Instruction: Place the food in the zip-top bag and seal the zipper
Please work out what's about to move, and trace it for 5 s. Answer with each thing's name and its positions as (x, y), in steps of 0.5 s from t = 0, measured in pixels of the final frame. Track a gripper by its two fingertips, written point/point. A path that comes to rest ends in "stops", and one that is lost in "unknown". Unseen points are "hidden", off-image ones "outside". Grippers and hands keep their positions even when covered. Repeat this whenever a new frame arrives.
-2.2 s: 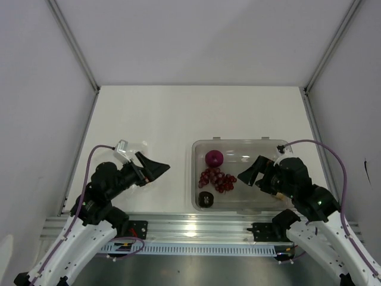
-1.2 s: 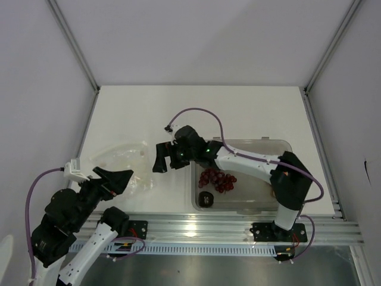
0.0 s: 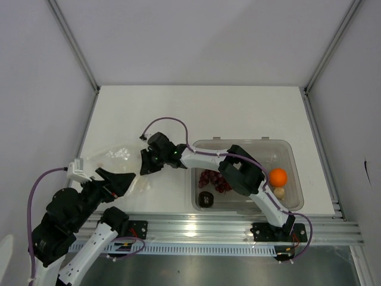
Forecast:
clear zip-top bag: (121, 169) (134, 165) (161, 150) (168, 145) (168, 146) (168, 149) (166, 150) (153, 147) (137, 146) (139, 156) (151, 167)
robot's left gripper: (120, 179)/(133, 173) (123, 175)/(136, 168) (133, 163)/(144, 157) (141, 168)/(151, 153) (151, 159)/(159, 140) (147, 158)/(150, 138) (152, 154)/(154, 139) (156, 147)/(156, 147) (136, 145)/(136, 145) (135, 154)/(135, 154) (150, 163)/(150, 163)
robot's right gripper: (141, 174)/(143, 174) (155, 171)/(155, 171) (176, 157)/(176, 157) (191, 162)/(191, 162) (192, 165)/(192, 165) (193, 164)/(193, 164) (193, 166)/(193, 166) (184, 169)/(190, 162) (182, 167)/(204, 154) (203, 153)/(225, 149) (164, 164)/(181, 157)

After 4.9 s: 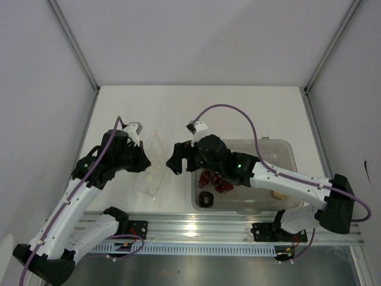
bunch of red grapes: (217, 180) (217, 180) (217, 180) (217, 180) (217, 180) (217, 180) (217, 181) (217, 181) (217, 181) (216, 177) (209, 168)
robot's right gripper: (167, 163)/(184, 156) (155, 170)/(170, 163) (176, 157)/(176, 157) (173, 164)/(180, 162) (176, 164)/(196, 156) (213, 168)/(233, 165) (212, 180)/(231, 176) (211, 182)/(230, 178) (216, 180)/(224, 178) (219, 176)/(223, 175) (211, 164)/(215, 163)

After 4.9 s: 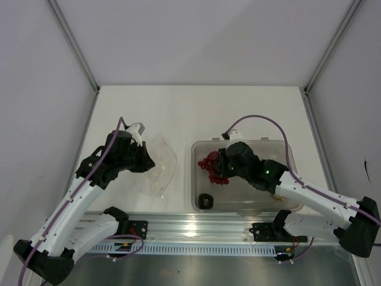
clear zip-top bag: (157, 167) (158, 167) (157, 169) (156, 170) (155, 171) (156, 172) (152, 178) (152, 178) (155, 178) stops
bunch of red grapes: (215, 170) (192, 161) (177, 164) (170, 159) (168, 159) (165, 166) (152, 184) stops
robot's left gripper: (154, 164)/(154, 164) (156, 164)/(156, 164) (158, 164)/(158, 164) (157, 165)/(157, 165) (158, 166)/(158, 166) (159, 163)/(159, 163) (160, 163)/(160, 163) stops
robot's right gripper: (215, 167)/(219, 167) (193, 159)/(196, 158) (176, 163)/(179, 162) (167, 158)/(170, 157) (166, 158)/(170, 158) (166, 161)/(171, 161) (159, 164)/(176, 161) (182, 155)/(201, 153) (204, 187)/(222, 185) (203, 202)/(220, 199) (201, 202)/(217, 199)

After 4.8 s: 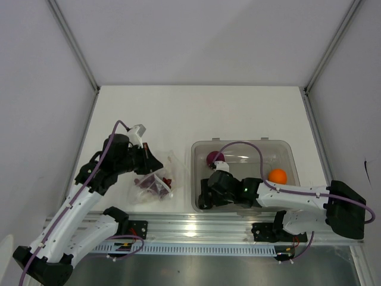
dark brown round fruit: (205, 201) (205, 200) (206, 199) (209, 184) (187, 172) (172, 173) (171, 181) (171, 181) stops
robot's left gripper: (162, 165)/(162, 165) (162, 165)/(162, 165) (162, 166)/(162, 166) (162, 166)/(162, 166) (162, 166)/(162, 166) (162, 166)/(162, 166) (162, 167)/(162, 167) (162, 168)/(162, 168) (164, 170)/(164, 170) (165, 170)/(165, 170) (169, 171)/(169, 171)
robot's right gripper: (201, 202)/(217, 199) (199, 201)/(212, 198) (202, 199)/(214, 197) (206, 183)/(217, 181) (183, 171)/(194, 168) (166, 174)/(178, 171) (165, 173)/(183, 168) (221, 148)/(243, 152) (266, 155)/(283, 171) (279, 163)/(292, 182) (276, 171)/(290, 189)

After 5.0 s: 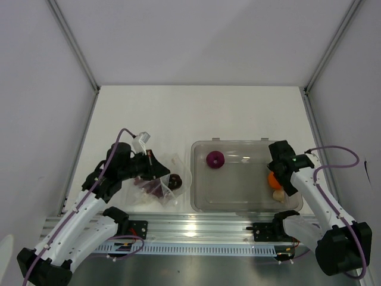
orange: (276, 179) (276, 179) (276, 178) (276, 176) (270, 171) (234, 161) (187, 172) (174, 178) (168, 173) stops
robot's right gripper: (276, 171)/(290, 189) (269, 167)/(283, 184) (269, 171)/(283, 186) (270, 170)/(282, 182) (266, 165)/(279, 176) (223, 162)/(237, 163) (182, 174)/(194, 171) (170, 181)/(181, 176) (162, 176)/(173, 172) (160, 177)/(173, 171) (162, 177)/(176, 171)

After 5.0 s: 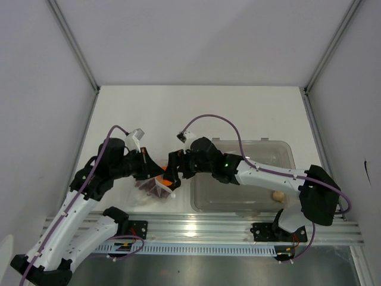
orange: (168, 176) (160, 190) (160, 191) (160, 191) (160, 191) (161, 191) (161, 191) (160, 191) (160, 192) stops
purple onion: hidden hidden (215, 160) (215, 160) (214, 160) (208, 159) (190, 172) (176, 177) (174, 178) (177, 181) (178, 183)
robot's right gripper: (162, 177)/(177, 170) (173, 173)/(189, 166) (202, 159)/(221, 157) (208, 164)/(226, 163) (207, 163)/(223, 161) (203, 160)/(220, 157) (184, 181)/(197, 172) (164, 183)/(176, 175) (157, 186)/(173, 177) (162, 180)/(179, 171) (178, 172)/(196, 165)

